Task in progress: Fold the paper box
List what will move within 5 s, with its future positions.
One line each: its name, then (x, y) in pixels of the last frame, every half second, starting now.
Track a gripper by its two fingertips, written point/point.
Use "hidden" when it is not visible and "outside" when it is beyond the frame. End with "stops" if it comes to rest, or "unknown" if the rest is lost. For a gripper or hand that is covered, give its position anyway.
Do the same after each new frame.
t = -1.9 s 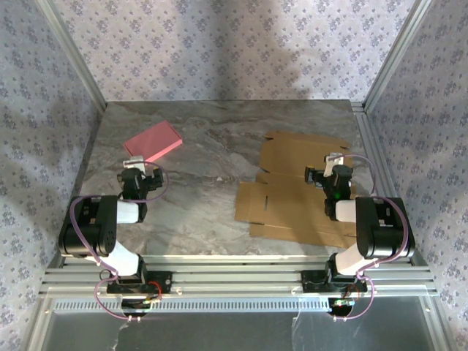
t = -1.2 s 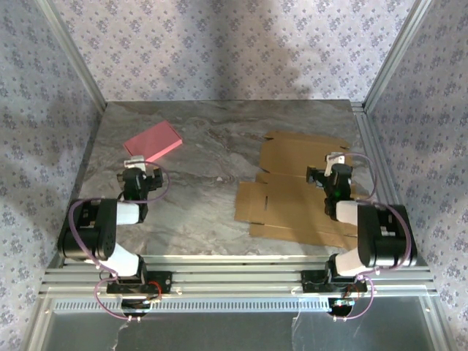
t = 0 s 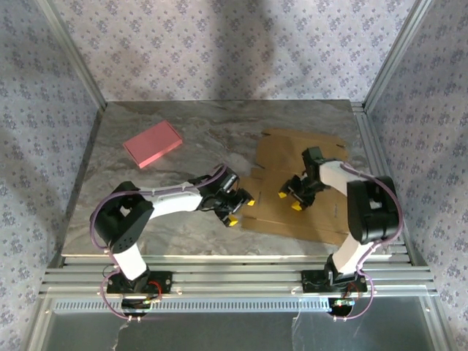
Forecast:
brown cardboard box: (298, 186) (266, 167) (260, 164) (261, 162) (262, 161) (262, 161) (262, 161) (262, 162) (263, 161) stops
robot's left gripper: (237, 219)/(250, 204) (204, 202)/(213, 183) (212, 212)/(218, 197) (216, 202)/(218, 196) (217, 191)/(218, 190) (207, 197)/(212, 185) (218, 208)/(222, 194) (222, 203)/(224, 191) (223, 195)/(225, 186) (222, 187)/(223, 182) (226, 180)/(226, 180)
robot's right gripper: (281, 197)/(292, 206) (243, 174)/(253, 181) (254, 168)/(265, 175) (254, 174)/(265, 181) (260, 170)/(271, 177) (279, 171)/(290, 180) (269, 157)/(279, 165) (264, 163)/(274, 171) stops

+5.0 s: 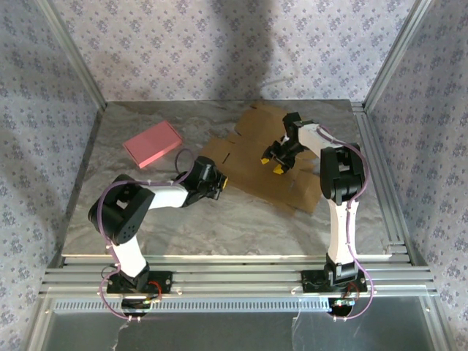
brown cardboard box: (265, 159) (268, 141) (269, 130) (266, 127) (257, 118) (250, 92) (265, 85) (265, 139) (264, 151) (256, 168) (249, 166)
robot's left gripper: (226, 180)/(226, 180) (232, 149)/(232, 149) (233, 121)/(233, 121) (232, 123)/(232, 123) (227, 118)/(231, 111) (138, 73)/(146, 51) (108, 84)/(116, 61) (151, 127)/(161, 108) (159, 137)/(170, 121) (162, 143)/(173, 128) (181, 128)/(186, 114)
robot's right gripper: (263, 164)/(273, 171) (262, 125)/(276, 127) (258, 138)/(275, 120) (250, 142)/(261, 125) (254, 126)/(254, 125) (260, 87)/(261, 87) (306, 71)/(307, 71) (299, 116)/(300, 116) (288, 122)/(289, 122) (271, 135)/(272, 134) (255, 134)/(255, 133)

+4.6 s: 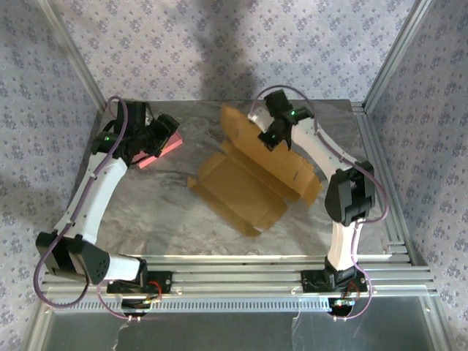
brown cardboard box: (254, 171) (248, 165) (245, 164) (244, 164) (242, 165) (241, 168) (240, 175) (240, 177) (241, 176) (244, 172) (246, 171)
robot's left gripper: (166, 143)/(176, 127) (184, 122)/(189, 109) (196, 106)/(201, 96) (208, 121)/(215, 112) (209, 126)/(214, 119) (211, 125)/(211, 124) (206, 133)/(207, 132) (205, 136)/(205, 135) (205, 137)/(205, 136) (187, 142)/(196, 126) (182, 167)/(187, 163)
robot's right gripper: (266, 139)/(266, 139) (254, 133)/(255, 132) (248, 132)/(248, 131) (247, 132)/(247, 131) (244, 133)/(244, 132) (243, 134)/(243, 133) (236, 131)/(250, 121) (245, 137)/(253, 152) (247, 134)/(248, 143) (257, 133)/(257, 134) (264, 129)/(264, 129)

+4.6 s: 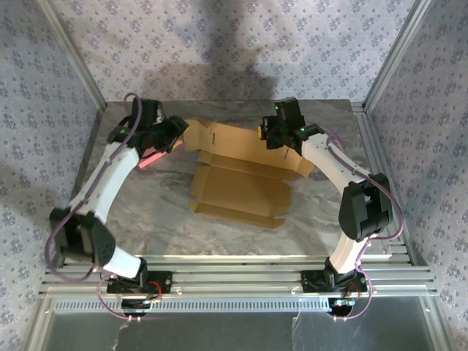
brown cardboard box: (244, 172) (246, 170) (247, 168) (246, 166) (250, 164) (254, 165) (258, 171) (262, 172) stops
robot's left gripper: (178, 140)/(186, 129) (184, 165)/(189, 161) (192, 163)/(196, 160) (193, 159)/(194, 158) (202, 153)/(204, 152) (215, 153)/(221, 150) (199, 152)/(208, 148) (170, 158)/(174, 156) (182, 157)/(187, 155) (181, 157)/(192, 155) (182, 158)/(199, 158)
robot's right gripper: (260, 131)/(260, 132) (264, 129)/(264, 130) (266, 130)/(266, 130) (266, 126)/(266, 126) (267, 126)/(267, 126) (267, 126)/(267, 126) (271, 131)/(271, 131) (267, 128)/(267, 128) stops

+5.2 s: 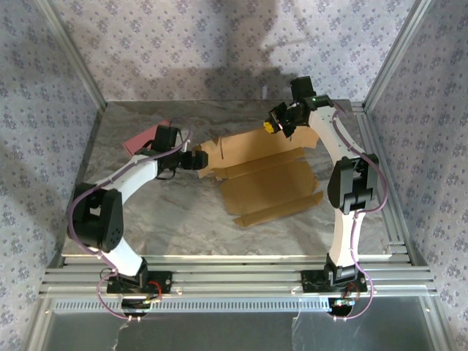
brown cardboard box: (265, 173) (265, 175) (263, 181) (265, 184) (266, 186) (267, 183) (269, 176) stops
robot's left gripper: (187, 160)/(206, 160) (203, 154)/(204, 154) (202, 154)/(202, 154) (196, 169)/(206, 160) (164, 159)/(175, 150) (189, 174)/(198, 171) (204, 172)/(214, 171) (210, 166)/(222, 166) (214, 167)/(226, 168) (217, 164)/(229, 166) (216, 161)/(226, 162)
robot's right gripper: (266, 127)/(266, 127) (265, 127)/(265, 127) (262, 130)/(262, 130) (263, 134)/(263, 134) (267, 134)/(267, 134) (263, 132)/(264, 132) (263, 128)/(263, 128) (263, 128)/(263, 128) (263, 128)/(263, 129) (261, 132)/(261, 132) (261, 135)/(261, 135)

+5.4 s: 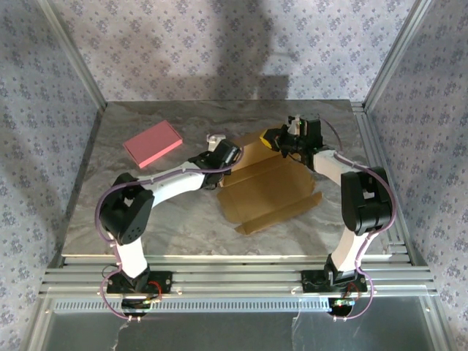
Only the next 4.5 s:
brown cardboard box: (266, 180) (265, 179) (260, 178) (254, 177) (241, 174) (243, 164) (246, 160) (247, 167) (246, 171) (244, 171)
robot's left gripper: (216, 160)/(217, 160) (211, 161)/(219, 161) (214, 160)/(215, 160) (212, 159)/(213, 158) (193, 153)/(195, 153) (184, 143)/(185, 143) (193, 141)/(194, 141) (197, 145)/(198, 145) (197, 144)/(199, 144) (198, 140)/(199, 141)
robot's right gripper: (261, 137)/(261, 137) (260, 137)/(260, 137) (260, 136)/(260, 136) (261, 134)/(264, 140) (290, 107)/(296, 117) (308, 120)/(315, 131) (294, 112)/(303, 123) (285, 95)/(293, 106) (278, 112)/(286, 122) (276, 116)/(282, 124)

